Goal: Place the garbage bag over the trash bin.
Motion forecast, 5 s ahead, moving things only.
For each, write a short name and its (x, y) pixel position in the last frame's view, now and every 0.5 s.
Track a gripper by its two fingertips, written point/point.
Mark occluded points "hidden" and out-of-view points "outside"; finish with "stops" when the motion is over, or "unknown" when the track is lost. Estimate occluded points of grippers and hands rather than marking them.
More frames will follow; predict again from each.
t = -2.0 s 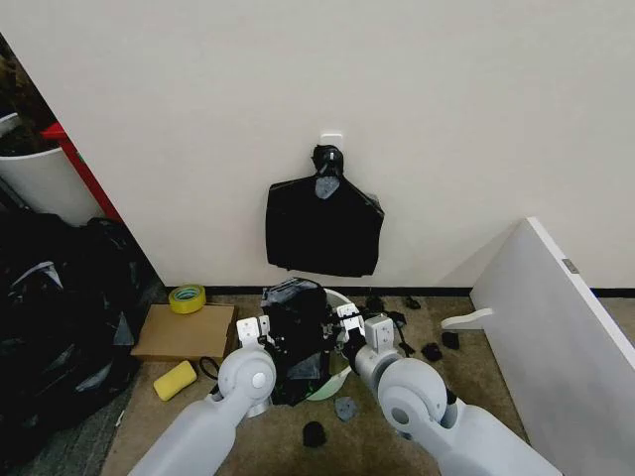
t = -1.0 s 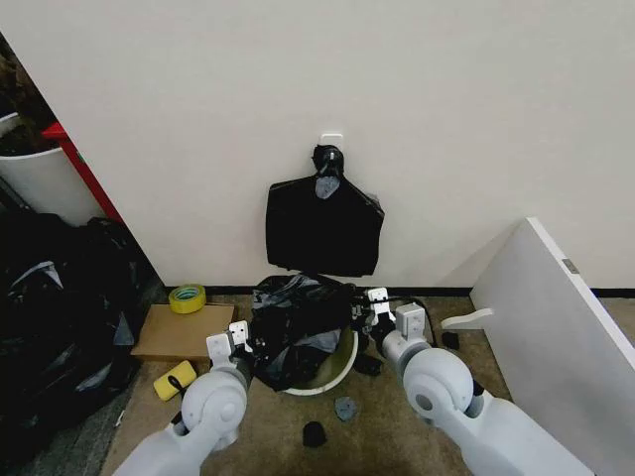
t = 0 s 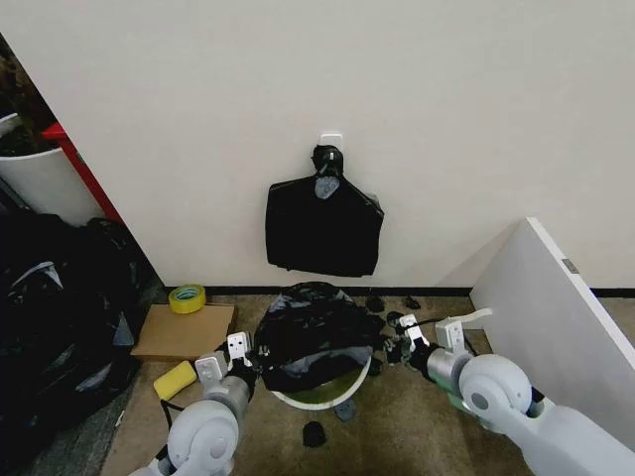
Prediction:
robot's right gripper: (372, 338)/(372, 338) (376, 323)/(368, 325) (413, 323)/(391, 324) (358, 341)/(327, 376) (347, 347)/(330, 368) (338, 365)/(335, 370) (335, 382)/(335, 382) (334, 409)/(334, 409) (336, 405)/(336, 405) (344, 412)/(344, 412) (352, 403)/(350, 412)

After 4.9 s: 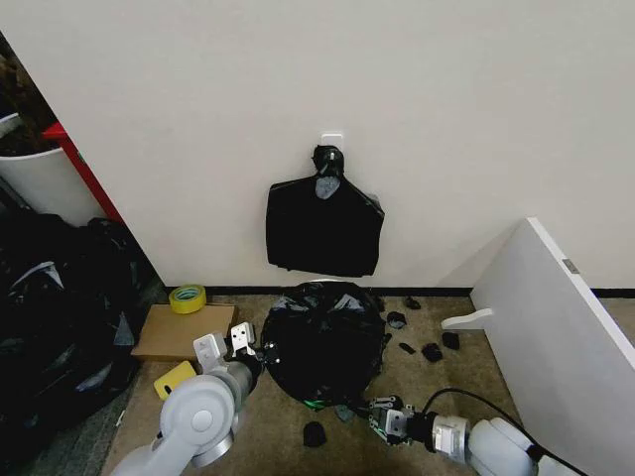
black garbage bag: (323, 343) (313, 331) (316, 342) (323, 350) (328, 356) (330, 360) (333, 365) (341, 369) (347, 373) (349, 379) (343, 359)
light green trash bin: (323, 345) (313, 333) (316, 343) (323, 351) (328, 357) (330, 361) (333, 366) (340, 371) (345, 376) (348, 381) (342, 361)
robot's left gripper: (276, 342)/(277, 342) (268, 331)/(268, 330) (270, 335)/(270, 335) (277, 335)/(277, 335) (283, 335)/(283, 335) (285, 339)/(285, 339) (286, 340)/(287, 340) (287, 339)/(287, 339) (299, 330)/(299, 330) (308, 330)/(308, 330) (294, 328)/(295, 328)
robot's right gripper: (351, 405)/(350, 407) (359, 391)/(352, 422) (399, 317)/(370, 356) (359, 314)/(338, 360) (349, 325)/(336, 355) (345, 336)/(343, 341) (347, 321)/(347, 321) (367, 290)/(367, 290) (385, 308)/(384, 308) (386, 329)/(386, 329) (402, 319)/(391, 327)

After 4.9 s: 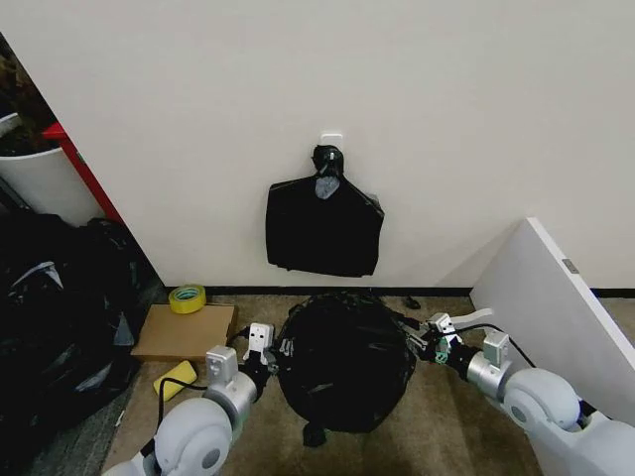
black garbage bag: (344, 361) (335, 352) (326, 342) (315, 331) (320, 331) (323, 336) (325, 339) (326, 342) (322, 339) (322, 339) (333, 348)
light green trash bin: (344, 363) (335, 354) (325, 345) (315, 334) (319, 334) (322, 339) (324, 342) (325, 344) (321, 341) (322, 341) (333, 350)
robot's left gripper: (295, 329)/(296, 329) (291, 328)/(292, 328) (280, 332)/(280, 332) (267, 325)/(268, 325) (274, 326)/(274, 325) (276, 329)/(277, 328) (277, 331)/(277, 331) (281, 335)/(281, 335) (278, 332)/(278, 332) (276, 329)/(276, 329) (289, 327)/(290, 327)
robot's right gripper: (398, 319)/(390, 325) (416, 316)/(393, 326) (431, 315)/(404, 321) (400, 368)/(378, 387) (378, 382)/(356, 399) (364, 384)/(351, 393) (355, 396)/(354, 397) (357, 398)/(357, 398) (379, 396)/(368, 403) (433, 359)/(415, 360) (367, 338)/(367, 338)

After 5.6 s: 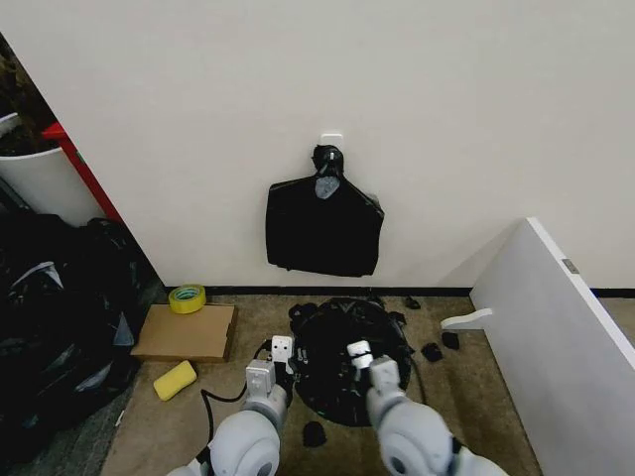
black garbage bag: (350, 361) (350, 363) (348, 367) (348, 372) (351, 376) (351, 376) (337, 360) (324, 350) (317, 352) stops
light green trash bin: (349, 363) (349, 365) (347, 369) (347, 375) (350, 379) (349, 378) (336, 362) (323, 354) (316, 356) stops
robot's left gripper: (303, 339)/(303, 339) (300, 339)/(301, 339) (298, 341)/(299, 341) (296, 345)/(297, 345) (299, 347)/(300, 347) (298, 349)/(299, 350) (292, 345)/(292, 345) (280, 345)/(281, 345) (272, 352)/(272, 352) (259, 351)/(277, 345) (248, 310)/(285, 309)
robot's right gripper: (342, 353)/(341, 353) (331, 347)/(331, 347) (327, 349)/(327, 349) (330, 355)/(330, 355) (321, 361)/(321, 361) (315, 359)/(315, 359) (325, 339)/(312, 345) (365, 318)/(330, 325) (367, 324)/(330, 331) (369, 323)/(332, 330) (406, 303)/(366, 308)

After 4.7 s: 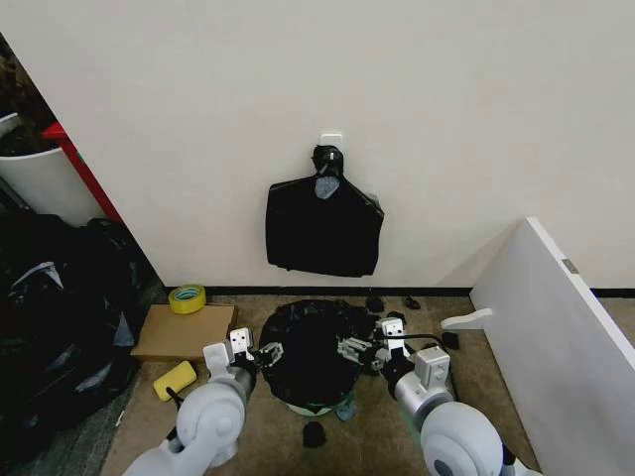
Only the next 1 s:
robot's left gripper: (254, 349)/(279, 342) (242, 298)/(282, 298) (205, 323)/(253, 322)
robot's right gripper: (372, 320)/(335, 327) (432, 296)/(390, 300) (475, 310)/(424, 310)

